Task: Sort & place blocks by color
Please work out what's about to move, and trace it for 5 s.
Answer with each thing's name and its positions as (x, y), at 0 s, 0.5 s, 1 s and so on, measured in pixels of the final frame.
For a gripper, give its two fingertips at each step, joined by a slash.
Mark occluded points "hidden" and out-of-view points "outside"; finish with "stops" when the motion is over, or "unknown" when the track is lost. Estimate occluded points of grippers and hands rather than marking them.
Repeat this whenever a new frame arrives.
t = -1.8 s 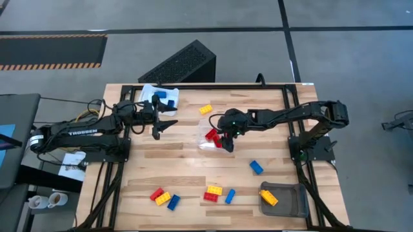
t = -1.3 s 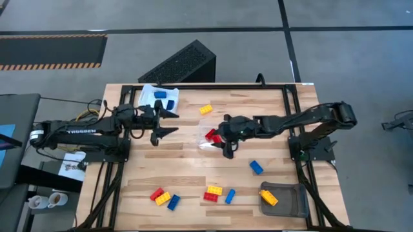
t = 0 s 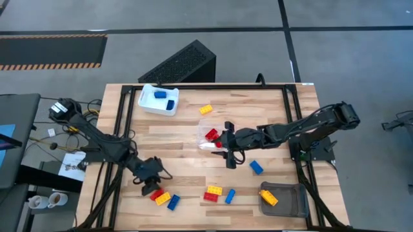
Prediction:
red block: (157, 194) (157, 194) (157, 195) (157, 196) (157, 196) hidden hidden hidden (175, 149) (167, 156) (160, 167)
robot's left gripper: (161, 182)/(161, 188) (158, 187)/(158, 194) (157, 186)/(157, 194) (159, 190)/(159, 198) (161, 187)/(161, 195) (156, 182)/(156, 188) (156, 174)/(156, 177) (171, 159)/(171, 162) (176, 146)/(175, 148) (174, 155)/(174, 158) (161, 164)/(161, 169)
robot's right gripper: (211, 153)/(211, 142) (211, 153)/(211, 142) (212, 156)/(211, 145) (212, 156)/(212, 145) (213, 156)/(213, 145) (214, 156)/(214, 145) (215, 156)/(215, 145) (215, 156)/(215, 145) (216, 154)/(216, 143) (221, 158)/(222, 148) (220, 152)/(221, 142)

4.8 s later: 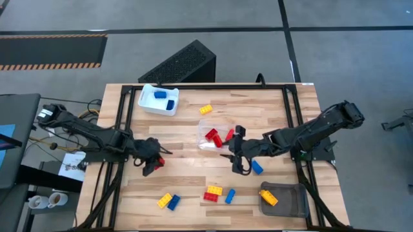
red block: (159, 164) (160, 171) stops
yellow block: (165, 200) (165, 200) (165, 200) (165, 200) (165, 200) (165, 201) (158, 193) (157, 190) (157, 189) (158, 190) (171, 174)
robot's left gripper: (163, 162)/(163, 164) (165, 163)/(164, 171) (163, 178)/(160, 187) (166, 198)/(161, 206) (163, 201)/(157, 209) (168, 194)/(164, 202) (159, 186)/(156, 193) (158, 178)/(161, 187) (156, 185)/(160, 194) (158, 189)/(158, 193) (168, 158)/(168, 163)
robot's right gripper: (220, 155)/(221, 144) (220, 153)/(221, 142) (220, 153)/(221, 142) (219, 153)/(221, 143) (217, 155)/(219, 145) (215, 160)/(218, 150) stops

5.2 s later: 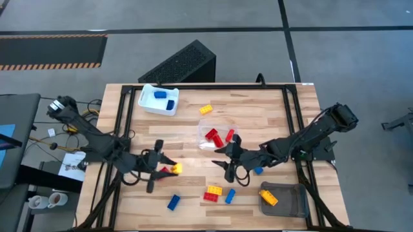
yellow block: (177, 168) (182, 158) (180, 155) (181, 157) (183, 158) (186, 159) (223, 171) hidden (278, 201) (281, 204) (283, 207)
robot's left gripper: (179, 165)/(179, 171) (184, 157)/(183, 163) (183, 153)/(182, 159) (183, 155)/(182, 160) (183, 154)/(182, 160) (184, 149)/(182, 162) (179, 143)/(177, 157) stops
robot's right gripper: (212, 161)/(215, 151) (196, 171)/(196, 159) (182, 166)/(183, 154) (177, 167)/(177, 150) (177, 163)/(177, 156) (181, 166)/(181, 159) (224, 180)/(225, 173) (268, 205)/(271, 200) (282, 210)/(288, 205) (278, 206)/(288, 197) (255, 179)/(264, 169)

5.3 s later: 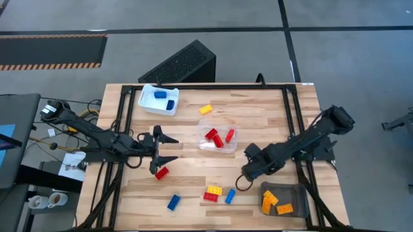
blue block: hidden hidden hidden hidden (231, 164) (216, 162) (198, 159) (183, 156) (182, 155) (173, 131) (165, 105)
robot's left gripper: (179, 142)/(178, 157) (179, 143)/(178, 157) (179, 142)/(178, 156) (179, 142)/(178, 156) (179, 140)/(179, 154) (184, 147)/(183, 160) (192, 143)/(191, 156) (195, 147)/(194, 157) (194, 153)/(193, 158) (185, 127)/(186, 132) (169, 96)/(172, 99)
robot's right gripper: (252, 166)/(261, 158) (251, 170)/(259, 161) (255, 171)/(263, 163) (256, 170)/(260, 166) (239, 169)/(242, 164) (204, 158)/(206, 151) (193, 157)/(194, 150) (181, 162)/(182, 155) (182, 167)/(182, 158) (189, 168)/(191, 154) (191, 162)/(194, 148)

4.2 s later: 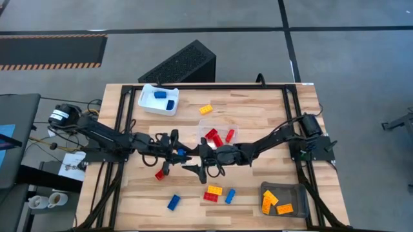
blue block: (182, 155) (168, 115) (163, 99) hidden hidden (156, 102) stops
robot's left gripper: (193, 151)/(193, 155) (175, 107)/(177, 111) (169, 93)/(171, 96) (168, 91)/(172, 95) (167, 88)/(173, 96) (168, 114)/(169, 125) (172, 144)/(170, 156) (173, 145)/(172, 157) (175, 147)/(174, 159) (179, 148)/(179, 160) (185, 152)/(185, 165)
robot's right gripper: (182, 169)/(183, 156) (191, 162)/(194, 148) (190, 163)/(194, 149) (190, 163)/(194, 150) (193, 163)/(198, 151) (198, 163)/(204, 151) (197, 161)/(203, 149) (197, 158)/(203, 147) stops

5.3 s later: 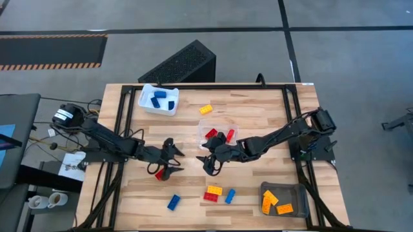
red block: (162, 173) (162, 173) (162, 173) (162, 173) (166, 170) (174, 164) (194, 150) (206, 137) (207, 140) stops
robot's left gripper: (185, 156)/(184, 168) (163, 160)/(164, 171) (160, 165)/(163, 175) (160, 165)/(165, 177) (162, 169)/(164, 176) (178, 163)/(178, 168) (198, 147)/(197, 152) (208, 136)/(208, 141) (211, 131)/(210, 140) (191, 131)/(190, 142) (178, 137)/(177, 147)
robot's right gripper: (196, 157)/(202, 146) (197, 160)/(203, 148) (196, 161)/(202, 150) (196, 161)/(202, 150) (197, 161)/(202, 149) (207, 157)/(214, 144) (209, 158)/(216, 145) (209, 156)/(216, 143) (209, 155)/(217, 142) (213, 158)/(220, 145) (205, 141)/(212, 130)

